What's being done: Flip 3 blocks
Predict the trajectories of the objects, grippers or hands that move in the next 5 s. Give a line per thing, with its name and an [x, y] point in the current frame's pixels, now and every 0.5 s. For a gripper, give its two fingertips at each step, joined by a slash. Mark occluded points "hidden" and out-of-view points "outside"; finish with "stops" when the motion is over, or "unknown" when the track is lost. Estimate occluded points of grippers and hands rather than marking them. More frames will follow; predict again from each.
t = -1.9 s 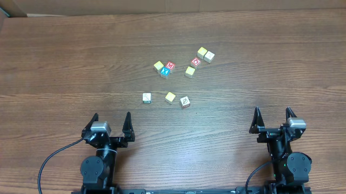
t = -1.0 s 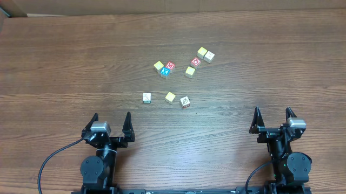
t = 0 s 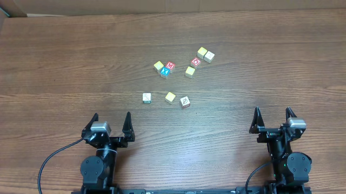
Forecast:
robot's left gripper: [98, 115]/[126, 113] [98, 115]/[126, 113] [98, 115]/[126, 113] [107, 113]/[134, 116] [114, 104]/[141, 110] [125, 94]/[150, 94] [132, 97]/[153, 95] [131, 100]/[154, 98] [128, 101]/[152, 98] [126, 104]/[150, 102] [126, 105]/[150, 102]
robot's right gripper: [257, 108]/[286, 108] [257, 108]/[286, 108] [257, 108]/[286, 108] [249, 109]/[278, 103] [238, 115]/[258, 107] [231, 108]/[247, 113] [221, 123]/[241, 132] [221, 120]/[241, 126] [179, 120]/[201, 110] [172, 105]/[187, 98] [189, 90]/[204, 87]

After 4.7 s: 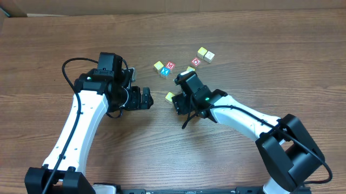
robot's right gripper: [176, 101]/[192, 95] [184, 95]/[198, 91] [178, 102]/[189, 97] [181, 98]/[185, 97] [188, 105]/[192, 104] [191, 133]/[197, 132] [193, 140]/[198, 140] [196, 133]/[201, 133] [194, 133]/[198, 132] [192, 133]/[199, 133] [189, 133]/[201, 132]

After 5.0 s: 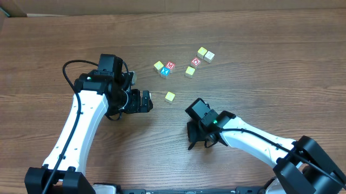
robot's left gripper: [125, 109]/[150, 106] [130, 106]/[151, 105] [157, 103]/[176, 108] [164, 90]/[175, 94] [163, 94]/[175, 100] [166, 95]/[176, 101] [166, 99]/[175, 103] [165, 101]/[172, 104] [165, 98]/[172, 101] [168, 99]/[171, 100] [168, 87]/[171, 88]
robot's right gripper: [189, 133]/[201, 132] [188, 106]/[203, 104] [209, 130]/[228, 126] [215, 141]/[233, 137] [217, 144]/[235, 140] [215, 146]/[233, 142] [215, 146]/[233, 142] [215, 145]/[232, 141] stops

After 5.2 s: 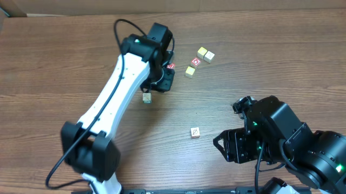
robot's left gripper: [161, 88]/[163, 89] [163, 133]/[165, 133] [179, 139]/[181, 139] [181, 135]/[184, 135] [183, 137]/[185, 137] [182, 137]/[188, 136] [182, 137]/[188, 137] [174, 133]/[188, 133] [130, 88]/[149, 89] [138, 100]/[153, 102] [143, 100]/[149, 101]
robot's right gripper: [215, 143]/[232, 139] [218, 141]/[235, 138] [219, 143]/[237, 140] [220, 144]/[238, 141] [221, 145]/[238, 142] stops

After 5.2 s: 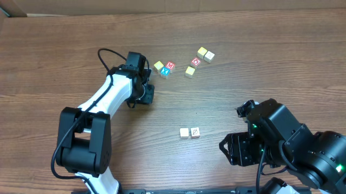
robot's left gripper: [145, 99]/[148, 100] [144, 95]/[146, 95] [149, 89]/[151, 89] [150, 130]/[152, 130] [163, 150]/[165, 150] [173, 137]/[175, 137] [173, 137]/[175, 137] [170, 137]/[178, 137] [169, 138]/[177, 138] [161, 134]/[167, 134] [156, 137]/[156, 137]
robot's right gripper: [221, 147]/[240, 144] [221, 147]/[240, 143] [221, 146]/[240, 143] [222, 147]/[240, 144] [222, 147]/[240, 144] [224, 149]/[242, 146] [224, 149]/[242, 146] [224, 150]/[243, 147] [225, 150]/[243, 147] [225, 148]/[241, 146] [221, 134]/[221, 134]

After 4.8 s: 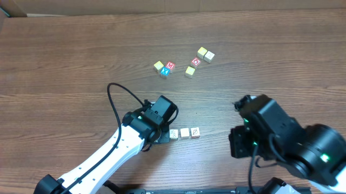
robot's left gripper: [157, 134]/[157, 134] [157, 140]/[157, 140] [161, 138]/[161, 138] [162, 138]/[162, 138] [163, 137]/[163, 137] [165, 136]/[165, 136] stops
robot's right gripper: [230, 138]/[231, 138] [213, 135]/[213, 135] [208, 138]/[208, 138] [207, 134]/[207, 134] [209, 129]/[209, 129] [206, 131]/[206, 131] [204, 130]/[204, 130] [202, 129]/[202, 129] [202, 129]/[202, 129] [198, 131]/[198, 131] [199, 131]/[199, 131]

